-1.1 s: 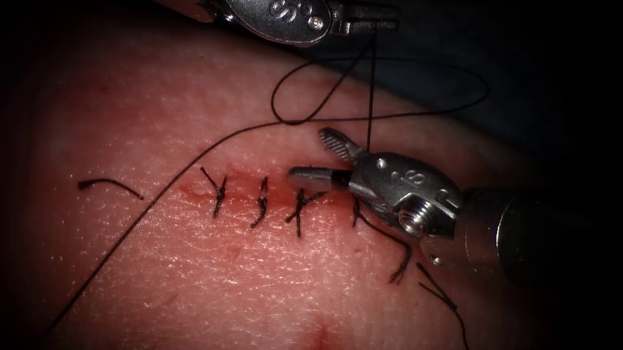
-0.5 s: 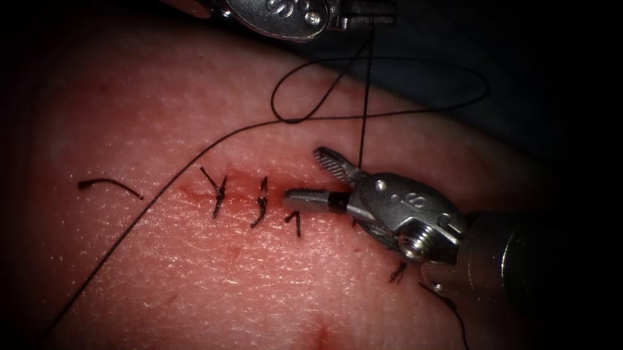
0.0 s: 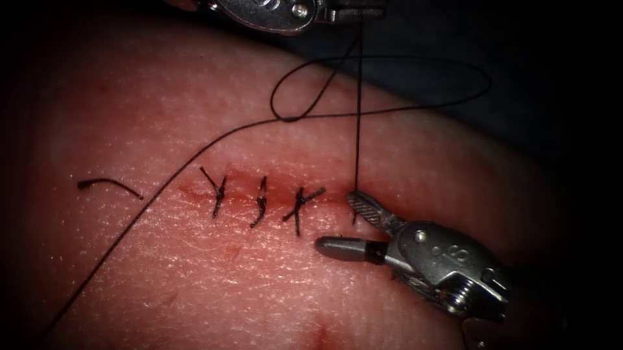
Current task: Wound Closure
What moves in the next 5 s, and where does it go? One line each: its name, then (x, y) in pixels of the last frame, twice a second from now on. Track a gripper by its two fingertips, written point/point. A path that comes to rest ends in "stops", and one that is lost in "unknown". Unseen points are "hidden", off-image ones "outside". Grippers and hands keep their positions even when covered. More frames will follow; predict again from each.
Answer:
long black suture thread: (300, 119) (300, 117) (300, 113) (300, 112) (300, 111) (301, 113) (307, 110) (307, 107) (316, 115) (328, 137) (335, 147)
left gripper: (385, 2)/(385, 14) (378, 1)/(378, 12) (381, 1)/(381, 11) (386, 1)/(386, 11) (389, 1)/(389, 12) (393, 2)/(393, 14) (391, 0)/(391, 8) (384, 0)/(384, 2) (435, 12)/(435, 21) (462, 44)/(461, 55) (478, 67)/(477, 117)
right gripper: (349, 196)/(315, 244) (393, 184)/(361, 230) (367, 161)/(335, 205) (344, 144)/(312, 186) (329, 140)/(298, 182) (316, 141)/(285, 182) (310, 150)/(305, 157) (371, 153)/(342, 196) (497, 174)/(473, 219) (557, 197)/(532, 240) (564, 202)/(539, 246)

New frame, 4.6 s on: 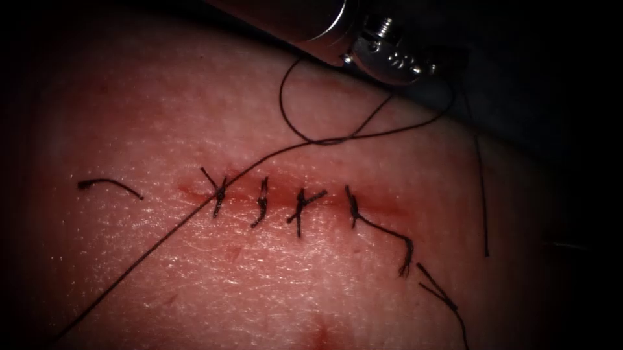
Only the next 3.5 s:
long black suture thread: (330, 141) (336, 148) stops
left gripper: (467, 51)/(466, 61) (480, 71)/(480, 131) (464, 76)/(462, 163) (427, 71)/(422, 169) (379, 46)/(382, 138) (362, 65)/(360, 159) (353, 95)/(343, 195) (344, 126)/(325, 230)
right gripper: (569, 201)/(544, 244) (563, 203)/(537, 246) (553, 202)/(529, 246) (542, 199)/(519, 243) (520, 173)/(496, 227) (502, 155)/(480, 210) (486, 139)/(467, 195) (469, 123)/(454, 180)

